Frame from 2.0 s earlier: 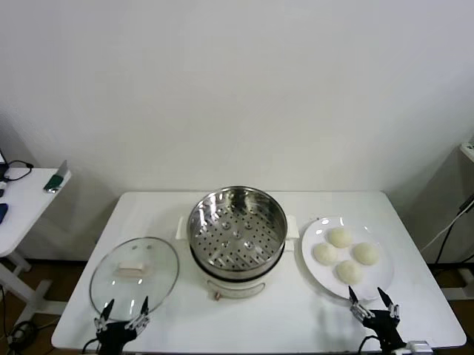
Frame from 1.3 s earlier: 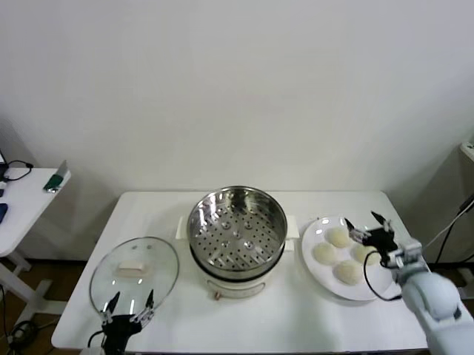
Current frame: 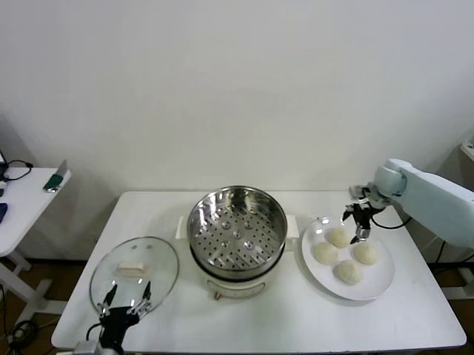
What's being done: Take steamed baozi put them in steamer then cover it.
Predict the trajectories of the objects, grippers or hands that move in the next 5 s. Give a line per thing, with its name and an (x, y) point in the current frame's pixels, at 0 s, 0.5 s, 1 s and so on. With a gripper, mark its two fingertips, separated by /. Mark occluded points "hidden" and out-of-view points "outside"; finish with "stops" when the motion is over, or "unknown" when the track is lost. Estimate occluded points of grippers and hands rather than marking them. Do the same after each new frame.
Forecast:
white baozi: (339, 237) (339, 237) (336, 228) (314, 204) (271, 194) (244, 208) (235, 214) stops
robot's right gripper: (346, 223)/(353, 246) (342, 227)/(348, 248) (341, 224)/(346, 241) (303, 176)/(316, 193) (256, 196)/(276, 205) (232, 207)/(251, 212) (226, 208)/(251, 215) (271, 181)/(294, 198) (329, 216)/(340, 243) (335, 237)/(342, 263) (330, 243)/(334, 266)

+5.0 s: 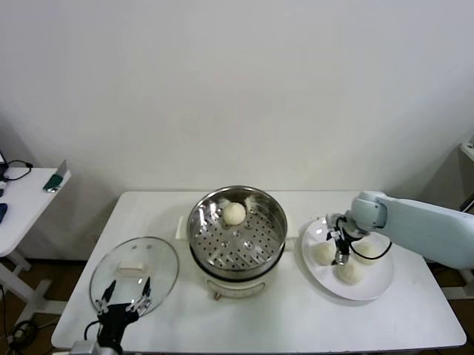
white baozi: (324, 253) (320, 228) (316, 203) (259, 192) (223, 217) (214, 231) stops
robot's right gripper: (330, 243)/(334, 266) (329, 243)/(332, 262) (318, 190)/(322, 209) (250, 183)/(254, 205) (225, 211)/(230, 232) (217, 222)/(221, 242) (225, 207)/(232, 233) (309, 202)/(320, 230) (354, 244)/(366, 272) (355, 255)/(365, 283) (350, 261)/(357, 284)

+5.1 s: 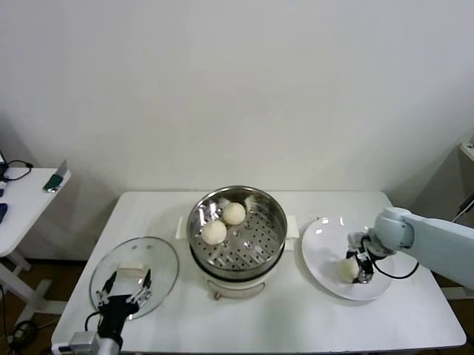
white baozi: (350, 270) (342, 248) (298, 207) (253, 223) (241, 249) (239, 252) (236, 255) stops
robot's right gripper: (349, 260)/(356, 283) (339, 235)/(348, 256) (276, 188)/(297, 205) (237, 227)/(263, 232) (230, 252)/(255, 253) (224, 256)/(254, 256) (248, 216)/(278, 222) (329, 189)/(351, 211) (367, 224)/(380, 250) (373, 240)/(383, 265) (369, 243)/(378, 267)

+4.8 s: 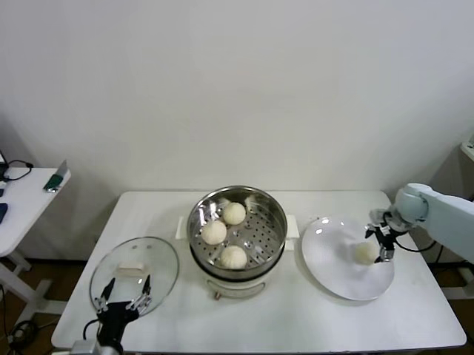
white baozi: (366, 253) (364, 251) (348, 243) (308, 229) (268, 214) (260, 217) (260, 223) (261, 230) stops
robot's left gripper: (116, 276)/(150, 273) (116, 275)/(150, 272) (116, 274)/(150, 271) (121, 271)/(155, 269) (119, 272)/(153, 270) (118, 272)/(152, 270) (118, 271)/(152, 269) (119, 270)/(153, 268) (115, 265)/(149, 264) (107, 257)/(143, 258) (93, 250)/(130, 255)
robot's right gripper: (370, 241)/(379, 265) (366, 243)/(373, 265) (361, 229)/(368, 250) (306, 179)/(313, 202) (265, 199)/(272, 222) (263, 217)/(271, 239) (263, 218)/(272, 242) (258, 207)/(266, 235) (261, 158)/(251, 184) (330, 154)/(308, 170) (388, 215)/(360, 221)

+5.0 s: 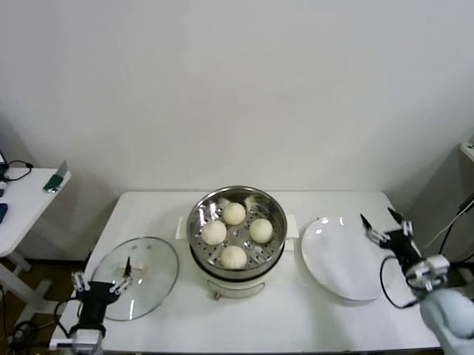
glass lid with white handle: (134, 278) (134, 278) (134, 278) (134, 278) (134, 278) (133, 278) (127, 272) (113, 252) (123, 226) (169, 216) (215, 216)
robot's left gripper: (93, 250)/(130, 255) (76, 240)/(105, 253) (103, 253)/(115, 268) (118, 257)/(126, 273) (129, 248)/(136, 264) (131, 253)/(134, 261) (129, 254)/(130, 255) (110, 230)/(111, 232) (112, 198)/(113, 200) (161, 188)/(163, 190) (214, 190)/(215, 192)
robot's right gripper: (388, 215)/(360, 221) (391, 263)/(361, 266) (381, 277)/(352, 279) (382, 284)/(352, 286) (386, 284)/(355, 286) (385, 283)/(355, 285) (385, 283)/(354, 285) (388, 281)/(356, 283) (389, 280)/(357, 282) (387, 276)/(356, 278) (391, 272)/(359, 274)

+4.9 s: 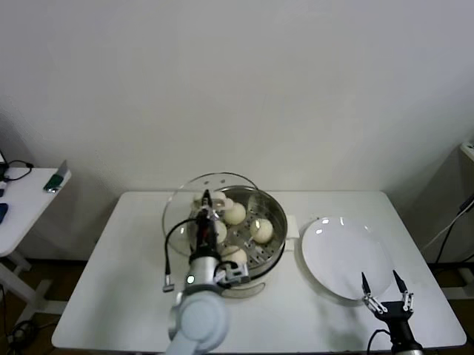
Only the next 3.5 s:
glass lid with white handle: (213, 215) (222, 220) (232, 225) (237, 228) stops
robot's left gripper: (206, 188)/(207, 190) (237, 195)/(238, 197) (239, 200)/(239, 202) (237, 202)/(237, 204) (235, 199)/(238, 212) (204, 199)/(219, 220) (132, 205)/(165, 216) (109, 242)/(142, 245)
robot's right gripper: (390, 273)/(359, 275) (389, 271)/(358, 273) (392, 271)/(361, 272) (391, 272)/(360, 274) (387, 270)/(356, 272) (387, 269)/(356, 269) (396, 268)/(364, 267) (400, 268)/(368, 266)

